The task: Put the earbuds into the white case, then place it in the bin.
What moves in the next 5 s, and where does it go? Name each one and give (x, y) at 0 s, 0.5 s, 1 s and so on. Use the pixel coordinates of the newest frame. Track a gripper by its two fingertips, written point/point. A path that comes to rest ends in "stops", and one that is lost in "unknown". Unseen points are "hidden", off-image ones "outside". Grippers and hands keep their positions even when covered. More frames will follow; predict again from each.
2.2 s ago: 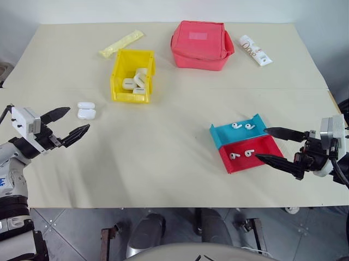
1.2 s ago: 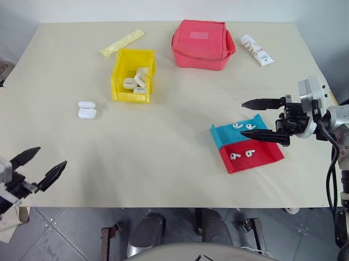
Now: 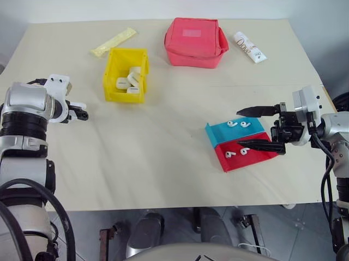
white earbud charging case: (78, 111) (81, 111) (87, 99) (119, 97) (164, 124) (179, 134) (187, 142) (190, 145) stops
left gripper: (71, 114)/(88, 117) (74, 114)/(90, 116) (80, 101)/(99, 106) (114, 94)/(132, 109) (160, 118)/(173, 138) (175, 127)/(188, 148) (183, 135)/(196, 156) (185, 137)/(199, 158) stops
right gripper: (236, 113)/(236, 142) (237, 111)/(236, 140) (242, 112)/(240, 140) (261, 127)/(253, 153) (288, 156)/(272, 176) (281, 155)/(267, 178) (263, 144)/(257, 166) (253, 143)/(254, 159) (247, 143)/(250, 156) (243, 143)/(247, 156) (243, 146)/(245, 154)

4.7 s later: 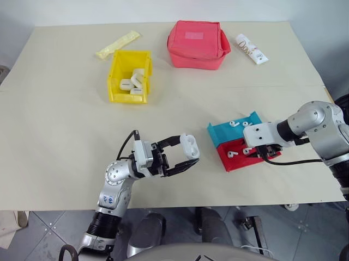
white earbud charging case: (190, 147) (189, 146) (201, 142) (203, 135) (203, 135) (202, 132) (198, 128) (196, 124) (196, 124) (197, 125) (198, 127)
white earbud: (247, 151) (247, 150) (223, 131) (204, 127) (206, 126) (206, 126) (202, 128) (200, 127) (201, 127) stops
left gripper: (185, 139)/(200, 159) (185, 138)/(200, 158) (197, 135)/(209, 157) (199, 128)/(212, 151) (199, 129)/(211, 151) (199, 126)/(210, 147) (195, 121)/(204, 144) (192, 118)/(204, 139) (193, 118)/(205, 140) (193, 119)/(205, 141) (195, 121)/(207, 143)
right gripper: (242, 144)/(246, 156) (243, 147)/(245, 153) (220, 126)/(219, 136) (201, 122)/(200, 132) (203, 121)/(201, 130) (205, 121)/(202, 132) (203, 122)/(199, 140) (203, 115)/(198, 143) (205, 108)/(198, 138) (207, 102)/(197, 133) (208, 100)/(199, 131)

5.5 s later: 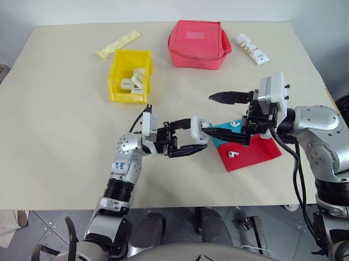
white earbud charging case: (199, 130) (200, 131) (200, 130) (189, 122) (176, 113) (169, 109) (175, 121) (178, 127) (180, 128) (179, 129) (177, 130)
white earbud: (204, 126) (205, 126) (204, 125) (192, 117) (178, 108) (171, 104) (177, 115) (180, 121) (181, 122) (180, 123) (178, 124)
left gripper: (196, 123)/(208, 146) (197, 124)/(209, 147) (197, 124)/(208, 146) (186, 118)/(198, 137) (172, 109)/(185, 126) (165, 106)/(179, 122) (170, 117)/(186, 133) (173, 122)/(189, 139) (174, 123)/(191, 140) (173, 124)/(190, 141) (172, 125)/(189, 142)
right gripper: (209, 97)/(201, 129) (207, 98)/(200, 129) (204, 101)/(198, 133) (236, 118)/(226, 146) (277, 138)/(262, 161) (296, 143)/(278, 163) (262, 117)/(252, 135) (243, 109)/(237, 124) (235, 115)/(232, 127) (230, 118)/(228, 128) (228, 120)/(227, 127)

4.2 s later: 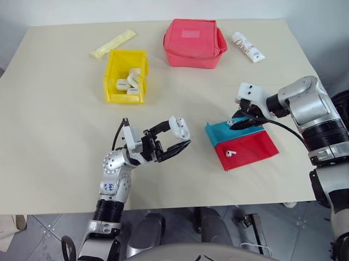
white earbud charging case: (179, 128) (178, 129) (177, 130) (181, 126) (192, 124) (198, 123) (197, 124) (196, 127) (194, 126) (191, 125) (186, 125)
white earbud: (181, 122) (179, 123) (178, 124) (183, 120) (195, 119) (201, 117) (200, 119) (200, 121) (199, 120) (195, 120) (188, 121)
white earbud: (231, 123) (230, 123) (230, 123) (222, 111) (209, 115) (199, 121) (199, 126) (199, 130) (198, 130) (195, 130) (189, 130)
left gripper: (174, 123)/(191, 141) (173, 124)/(190, 141) (171, 125)/(189, 142) (176, 121)/(192, 139) (188, 119)/(201, 138) (195, 117)/(207, 138) (194, 119)/(205, 140) (193, 121)/(203, 143) (191, 120)/(202, 142) (188, 119)/(199, 141) (183, 118)/(192, 140)
right gripper: (232, 117)/(229, 128) (230, 119)/(228, 127) (227, 121)/(226, 126) (220, 109)/(218, 115) (208, 111)/(205, 118) (199, 116)/(195, 122) (199, 121)/(196, 128) (198, 126)/(196, 134) (198, 125)/(195, 134) (200, 125)/(196, 134) (201, 121)/(198, 129)

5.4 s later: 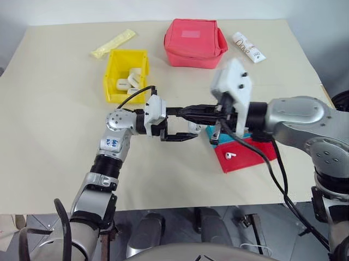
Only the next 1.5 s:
white earbud charging case: (194, 122) (174, 104) (149, 82) (125, 60)
left gripper: (191, 111)/(198, 135) (170, 96)/(180, 115) (143, 77)/(157, 91) (116, 59)/(135, 67)
right gripper: (178, 110)/(178, 114) (194, 112)/(190, 121) (216, 113)/(208, 130) (237, 114)/(226, 138)

